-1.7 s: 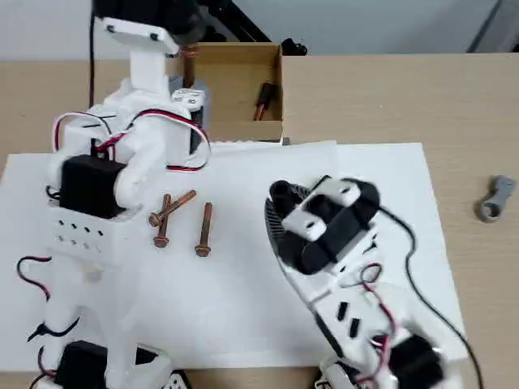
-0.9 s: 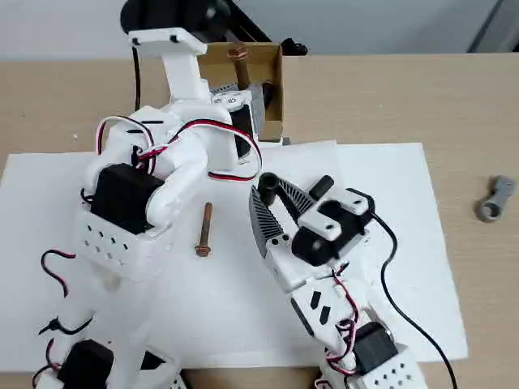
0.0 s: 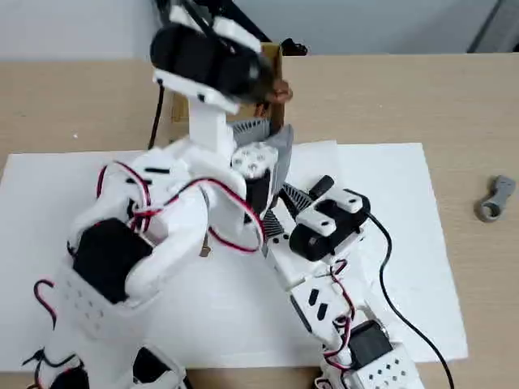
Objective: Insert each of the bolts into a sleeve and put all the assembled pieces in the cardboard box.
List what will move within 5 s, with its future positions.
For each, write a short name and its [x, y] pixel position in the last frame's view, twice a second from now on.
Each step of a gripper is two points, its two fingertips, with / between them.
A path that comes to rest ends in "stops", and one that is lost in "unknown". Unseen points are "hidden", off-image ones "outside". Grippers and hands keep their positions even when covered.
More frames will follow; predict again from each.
copper bolt: [274, 116] [272, 124] [269, 132] [267, 139] [269, 141] [276, 155] [275, 170] [278, 169] [265, 119] [256, 83] [257, 78]
black sleeve: [270, 191] [270, 192] [271, 192] [271, 193] [271, 193] hidden hidden [277, 174] [265, 123] [256, 82] [257, 72]
left gripper: [266, 121]/[289, 126] [264, 127]/[285, 131] [261, 134]/[281, 136] [259, 140]/[277, 142] [262, 142]/[280, 146] [270, 153]/[287, 158] [268, 164]/[290, 172] [224, 153]/[259, 161] [138, 139]/[163, 141] [98, 148]/[114, 148] [96, 163]/[112, 164]
right gripper: [257, 192]/[282, 184] [257, 192]/[282, 183] [257, 192]/[282, 182] [257, 191]/[281, 182] [257, 191]/[282, 182] [258, 192]/[283, 184] [259, 192]/[284, 185] [263, 175]/[288, 169] [251, 119]/[276, 113] [242, 78]/[266, 75] [246, 67]/[267, 68]

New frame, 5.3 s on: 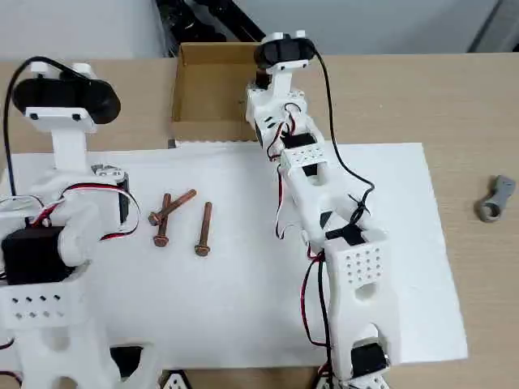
copper bolt: [259, 91] [257, 92] [247, 94] stops
black sleeve: [261, 84] [261, 87] [250, 87] stops
copper bolt: [163, 221] [163, 221] [163, 221] [163, 221] [163, 221] [164, 221] [165, 221] hidden hidden hidden [151, 219]
left gripper: [97, 167]/[112, 169] [97, 167]/[112, 169] [109, 182]/[124, 182] [139, 212]/[157, 217] [141, 207]/[159, 216] [146, 206]/[161, 217] [151, 203]/[166, 211] [152, 210]/[167, 220] [153, 217]/[168, 229] [154, 224]/[169, 237] [172, 222]/[188, 229]
right gripper: [251, 84]/[272, 83] [251, 92]/[273, 89] [253, 92]/[278, 89] [277, 93]/[301, 94] [285, 126]/[307, 126] stops

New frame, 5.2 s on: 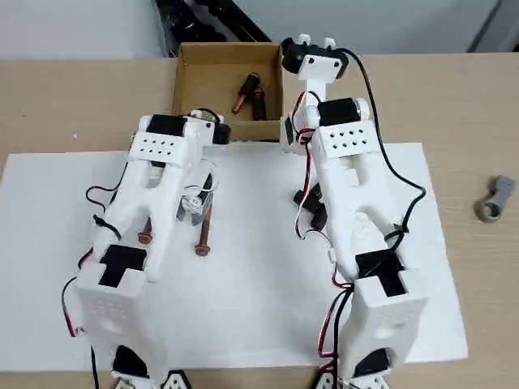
copper bolt: [205, 230] [205, 230] [206, 231] [206, 233] [206, 233] [190, 219] [189, 224] [194, 236] [194, 236] [194, 235] [194, 231]
left gripper: [179, 220]/[195, 225] [193, 224]/[208, 231] [196, 230]/[210, 235] [199, 236]/[213, 240] [197, 233]/[208, 244] [178, 217]/[182, 232] [172, 218]/[176, 233] [165, 226]/[176, 240] [168, 231]/[191, 232] [176, 241]/[199, 233] [177, 243]/[199, 237]

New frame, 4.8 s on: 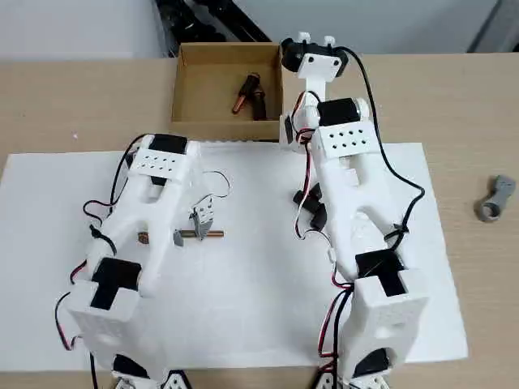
copper bolt: [194, 234] [195, 226] [196, 219] [196, 219] [194, 220] [188, 226] [190, 235] [195, 208] [194, 199] stops
left gripper: [180, 246]/[201, 241] [173, 237]/[195, 231] [169, 230]/[191, 222] [173, 227]/[195, 219] [176, 225]/[197, 218] [176, 223]/[193, 222] [182, 232]/[197, 236] [188, 195]/[204, 198] [187, 183]/[204, 186] stops
right gripper: [284, 128]/[307, 128] [284, 128]/[307, 128] [284, 128]/[307, 128] [284, 128]/[307, 128] [284, 128]/[307, 128] [285, 135]/[309, 136] [291, 171]/[319, 173] [294, 197]/[327, 200] [300, 197]/[333, 204] [306, 216]/[331, 218] [309, 221]/[331, 222]

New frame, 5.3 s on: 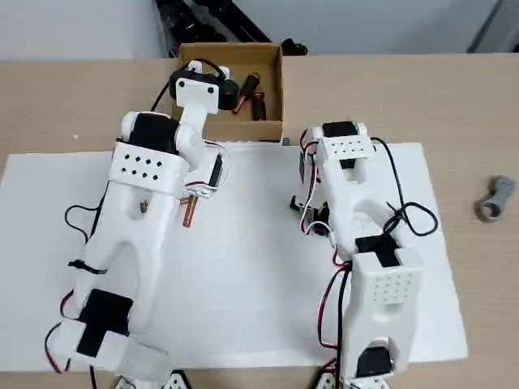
copper bolt: [193, 197] [191, 182] [188, 168] [180, 146] [172, 124] [248, 99] [265, 143] [260, 142] [274, 158] stops
black sleeve: [322, 220] [328, 185] [334, 149] [336, 169] [337, 190] [272, 204] [272, 206] [272, 206] hidden hidden hidden
left gripper: [187, 182]/[204, 185] [183, 166]/[201, 169] [180, 151]/[198, 152] [172, 135]/[191, 137] [164, 119]/[184, 121] [242, 98]/[267, 97] [256, 135]/[281, 136] [253, 137]/[279, 140] [267, 151]/[291, 155] stops
right gripper: [310, 220]/[332, 222] [314, 190]/[339, 189] [319, 160]/[345, 156] [319, 176]/[346, 171] [319, 192]/[347, 186] [257, 203]/[284, 194] stops

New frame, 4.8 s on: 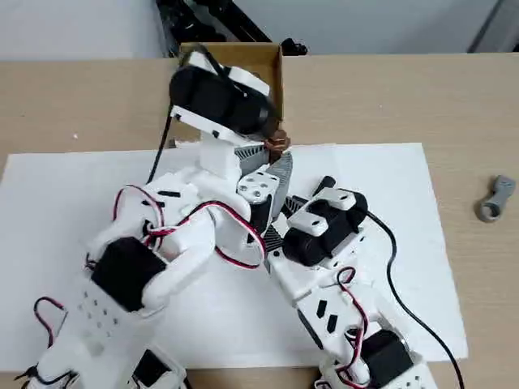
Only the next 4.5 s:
copper bolt: hidden hidden [247, 93] [247, 93] [247, 93] [247, 93] [247, 93] hidden [235, 89] [236, 88]
black sleeve: hidden hidden [250, 85] [250, 85] [250, 85] [250, 85] hidden hidden [238, 83] [239, 81]
copper bolt: [275, 157] [272, 168] [272, 174] [282, 166] [292, 157] [270, 101] hidden hidden hidden [257, 96]
black sleeve: hidden hidden hidden hidden [293, 159] [270, 106] hidden hidden hidden [260, 90]
left gripper: [267, 149]/[289, 153] [263, 159]/[286, 164] [252, 166]/[274, 170] [212, 157]/[230, 159] [172, 148]/[186, 148] [96, 173]/[109, 171] [75, 218]/[88, 216] [68, 224]/[83, 223] [84, 213]/[98, 216] [97, 171]/[114, 174]
right gripper: [258, 206]/[283, 195] [257, 205]/[283, 195] [259, 201]/[284, 191] [267, 178]/[294, 171] [276, 156]/[304, 151] [256, 98]/[282, 94] [244, 67]/[267, 64] [238, 70]/[260, 69] [245, 66]/[274, 65] [253, 97]/[281, 92]

